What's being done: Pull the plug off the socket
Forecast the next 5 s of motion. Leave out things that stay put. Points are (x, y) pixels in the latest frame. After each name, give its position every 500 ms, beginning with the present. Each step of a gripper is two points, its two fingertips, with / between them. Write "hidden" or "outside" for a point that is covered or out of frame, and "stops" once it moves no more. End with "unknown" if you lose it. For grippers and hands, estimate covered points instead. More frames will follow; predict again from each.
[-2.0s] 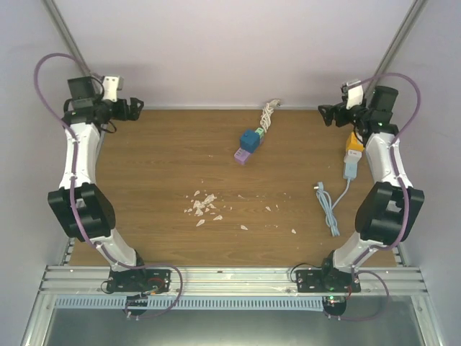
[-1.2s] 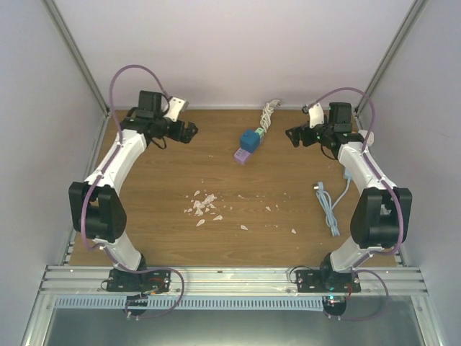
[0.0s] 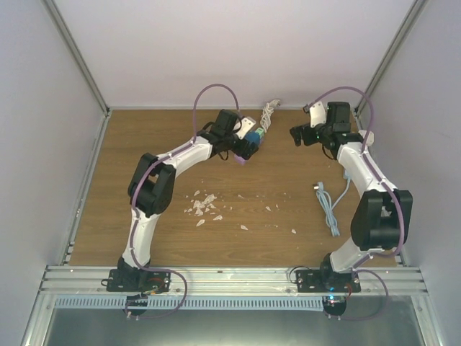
purple power strip: (249, 148) (249, 148) (247, 149) (241, 164) (236, 187) (234, 200) (233, 199) (233, 200) (232, 200) (232, 200) (228, 196)
blue cube adapter: (249, 141) (249, 141) (248, 143) (242, 159) (236, 182) (234, 197) (231, 195) (232, 197) (232, 197) (232, 197) (228, 192)
small green plug: (259, 133) (259, 133) (258, 135) (253, 152) (250, 179) (248, 197) (246, 196) (247, 197) (247, 197) (247, 197) (243, 192)
robot's left gripper: (241, 136)/(258, 149) (245, 135)/(258, 144) (244, 137)/(255, 146) (238, 149)/(247, 160) (234, 172)/(237, 187) (233, 187)/(231, 203) (228, 183)/(227, 207) (221, 185)/(225, 210) (220, 181)/(226, 206) (221, 181)/(225, 206) (218, 182)/(222, 208)
robot's right gripper: (290, 132)/(314, 123) (292, 124)/(316, 114) (290, 125)/(314, 114) (286, 133)/(308, 120) (283, 145)/(302, 130) (279, 166)/(293, 148) (269, 188)/(279, 166) (258, 200)/(262, 175) (251, 208)/(250, 187) (246, 205)/(245, 193) (242, 198)/(241, 191)

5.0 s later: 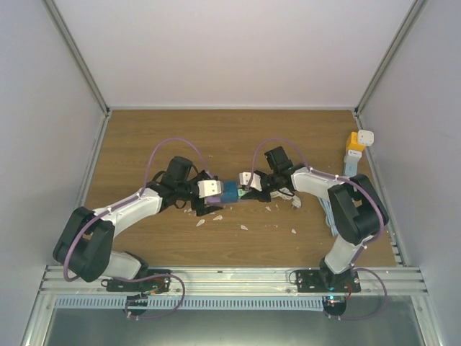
purple power strip: (228, 196) (224, 201) (224, 201) (223, 201) (221, 202) (220, 202) (220, 202) stops
blue cube adapter: (228, 192) (223, 197) (222, 197) (221, 198) (220, 198) (219, 198) (218, 198) (217, 197) (217, 195) (207, 182) (187, 157)
small green plug: (243, 192) (238, 197) (237, 197) (236, 198) (234, 198) (234, 198) stops
robot's left gripper: (218, 182)/(221, 208) (216, 183)/(219, 208) (219, 187)/(221, 208) (218, 189)/(220, 205) (218, 189)/(220, 205) (217, 190)/(219, 206) (216, 189)/(219, 205) (216, 189)/(218, 205) (215, 187)/(217, 203) (215, 186)/(216, 203) (190, 156)/(194, 173)
robot's right gripper: (241, 198)/(241, 191) (236, 203)/(235, 196) (235, 203)/(235, 196) (234, 203)/(233, 197) (233, 203)/(233, 197) (232, 203)/(232, 197) stops

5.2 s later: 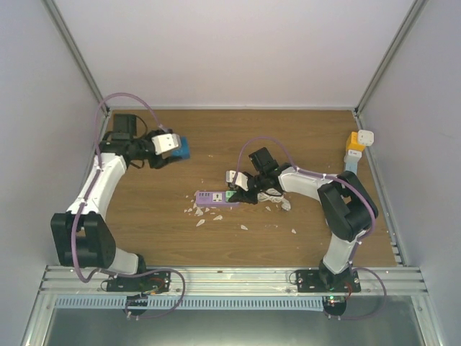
blue cube adapter: (180, 149) (142, 136) (132, 141) (124, 150) (125, 158) (126, 157) (125, 156) (125, 156) hidden (125, 156) (125, 156)
robot's left gripper: (174, 140)/(179, 158) (138, 127)/(142, 143) (129, 127)/(127, 142) (123, 142)/(118, 156) (126, 150)/(119, 165) (131, 146)/(124, 167) (137, 122)/(139, 147) (178, 138)/(184, 162) (197, 152)/(199, 178) (214, 174)/(212, 195) (227, 179)/(225, 198)
robot's right gripper: (230, 200)/(230, 194) (230, 200)/(230, 194) (230, 199)/(230, 194) (229, 199)/(230, 193) (229, 198)/(229, 193) (229, 199)/(229, 193) (227, 198)/(227, 192) (227, 198)/(227, 192) (230, 205)/(231, 192) (240, 205)/(243, 187) (242, 203)/(245, 186)

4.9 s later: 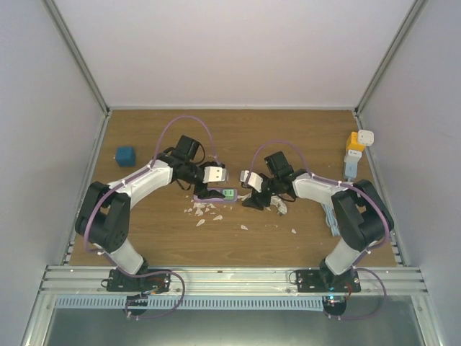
small green plug: (228, 194) (228, 194) (228, 195) (228, 195) (228, 193) (227, 190) (209, 183) (176, 172) (150, 168) hidden hidden
robot's left gripper: (226, 178)/(224, 197) (230, 183)/(228, 199) (229, 189)/(228, 199) (229, 192)/(227, 199) (228, 191)/(227, 198) (230, 187)/(229, 194) (212, 179)/(212, 186) (172, 167)/(174, 173) (143, 165)/(147, 171) (140, 163)/(144, 169) (144, 160)/(150, 170)
robot's right gripper: (243, 205)/(246, 188) (234, 200)/(238, 183) (231, 206)/(235, 189) (229, 204)/(232, 191) (229, 203)/(231, 191) (229, 203)/(231, 191) (229, 203)/(231, 191) (228, 203)/(231, 188) (226, 202)/(230, 183) (226, 201)/(231, 181) (232, 195)/(238, 175)

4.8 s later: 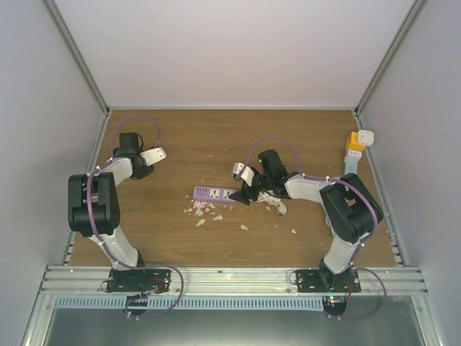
purple power strip: (215, 194) (215, 194) (215, 194) (215, 194) (215, 194) (219, 184) (234, 167) (254, 147) (263, 141) stops
robot's left gripper: (144, 160)/(148, 167) (144, 160)/(154, 175) (156, 151)/(166, 172) (190, 173)/(191, 197) (195, 175)/(196, 199) (193, 175)/(196, 198) (192, 172)/(197, 195) (192, 169)/(197, 192) (193, 167)/(197, 190) (193, 163)/(199, 185) (195, 152)/(203, 174)
robot's right gripper: (230, 197)/(235, 178) (236, 193)/(241, 173) (247, 196)/(252, 176) (259, 205)/(262, 184) (259, 203)/(262, 186) (257, 188)/(258, 178) (273, 167)/(275, 157) (292, 150)/(295, 140) (300, 146)/(305, 131) (304, 139)/(316, 123) (338, 157)/(360, 150)

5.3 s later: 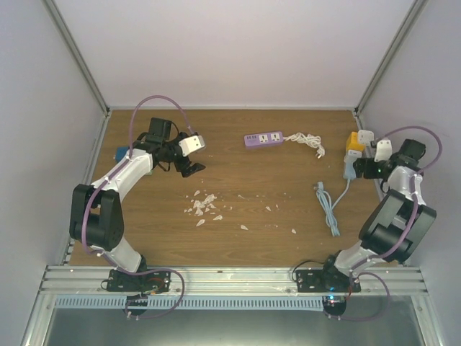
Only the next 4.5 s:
light blue power strip with yellow and white adapters: (354, 155) (354, 155) (354, 155) (353, 156) (353, 162) (347, 171) (335, 176) (317, 179) (291, 181) (267, 185)
robot's left gripper: (196, 145)/(205, 168) (195, 146)/(205, 168) (195, 146)/(205, 167) (194, 145)/(204, 167) (194, 145)/(204, 167) (193, 144)/(203, 166) (193, 144)/(203, 165) (191, 143)/(202, 165) (186, 137)/(199, 159) (193, 141)/(203, 162)
robot's right gripper: (353, 165)/(375, 164) (350, 170)/(369, 172) (342, 171)/(358, 171) (345, 173)/(357, 173) (352, 179)/(363, 177) (353, 193)/(362, 187) (351, 198)/(356, 189) (329, 194)/(332, 184) (305, 194)/(305, 184) (282, 196)/(282, 186)

